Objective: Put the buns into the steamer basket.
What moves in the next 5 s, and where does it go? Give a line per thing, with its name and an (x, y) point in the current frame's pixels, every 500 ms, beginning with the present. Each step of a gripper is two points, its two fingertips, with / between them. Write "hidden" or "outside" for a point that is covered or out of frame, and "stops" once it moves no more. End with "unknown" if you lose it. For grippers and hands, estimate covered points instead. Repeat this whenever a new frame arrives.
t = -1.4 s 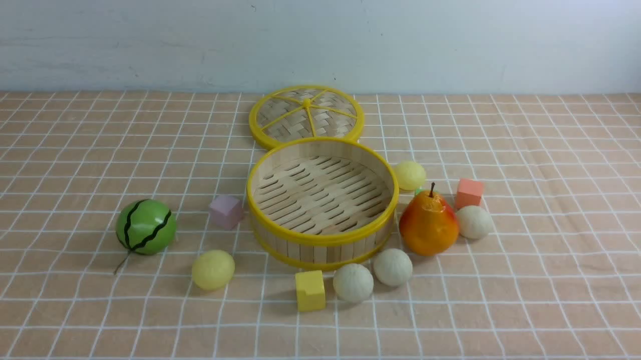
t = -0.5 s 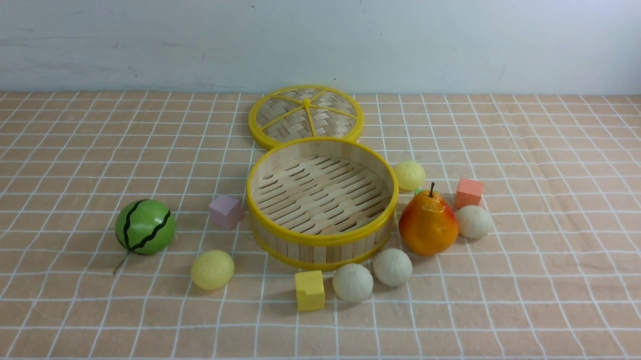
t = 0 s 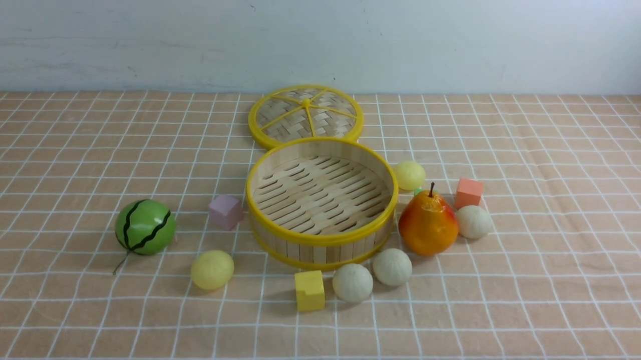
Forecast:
yellow bun: (212, 270) (212, 270) (212, 270) (212, 270) (239, 238) (266, 205) (285, 193) (292, 200) (293, 200) hidden hidden
robot's left gripper: outside (65, 320)/(65, 320) (198, 259)/(198, 259) (207, 250)/(224, 254) (209, 260)/(224, 265) (234, 234)/(234, 234) (291, 191)/(293, 192) (260, 143)/(294, 152) (337, 273)/(337, 273) (355, 265)/(374, 278) (353, 269)/(371, 283)

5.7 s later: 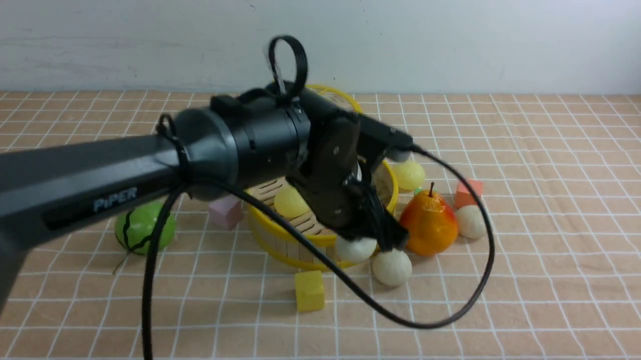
white bun: (356, 245) (336, 220) stops
robot's left gripper: (360, 234)/(360, 234) (332, 207)/(338, 211) (285, 116)/(314, 123) (166, 246)/(166, 246) (122, 331)/(122, 331) (129, 345)/(129, 345) stops
robot's right gripper: outside outside outside outside outside outside outside (593, 299)/(595, 299) (407, 261)/(421, 257) (378, 256)/(400, 251) (394, 243)/(396, 243)

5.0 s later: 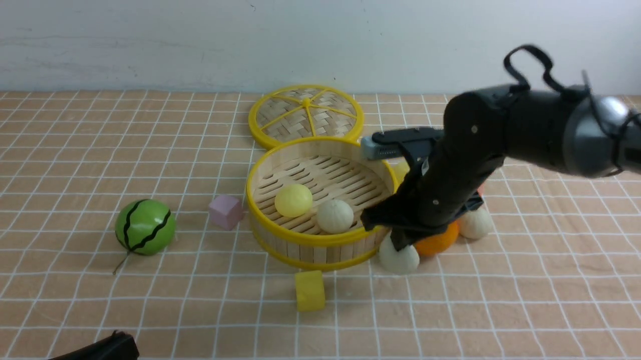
white bun: (399, 256) (365, 184) (368, 195) stops
white bun: (473, 222) (473, 222) (473, 222) (473, 222) (473, 222) (473, 221) (435, 189) (366, 153) (348, 170) stops
robot's right gripper: (394, 243)/(396, 243) (364, 170)/(365, 170) (358, 182)/(377, 181) (436, 162)/(467, 152) (471, 198)/(498, 199) (461, 209)/(480, 210) (471, 166)/(472, 166) (357, 151)/(360, 150) (342, 153)/(370, 151) (414, 155)/(437, 153) (397, 152)/(418, 151)

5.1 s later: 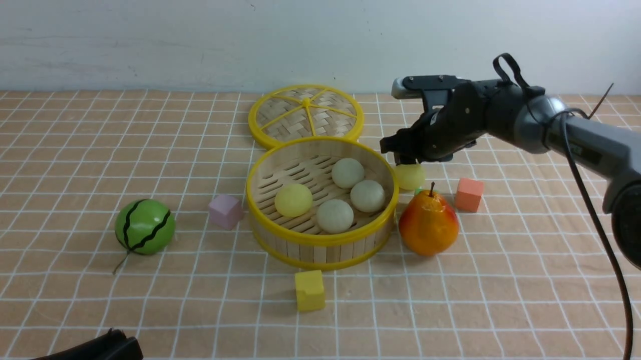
yellow bun: (409, 176) (376, 164) (342, 151) (317, 154) (309, 172) stops
robot's right gripper: (397, 158)/(417, 156) (405, 165)/(410, 165) (395, 101)/(396, 101) (308, 138)/(310, 138) (287, 155)/(310, 151) (391, 164)/(398, 161) (543, 234)/(543, 234) outside outside outside outside

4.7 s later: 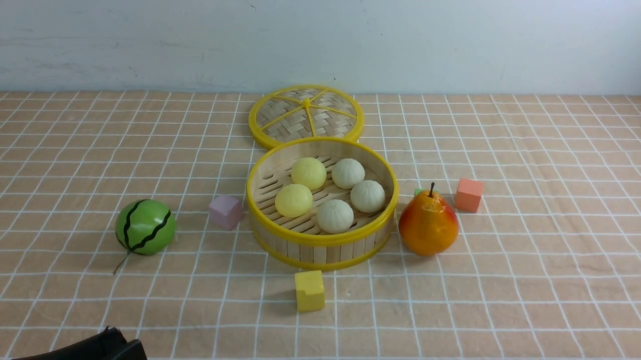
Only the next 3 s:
robot's left gripper: (120, 341)/(139, 352) (120, 341)/(139, 352) (23, 335)/(29, 335) outside stops

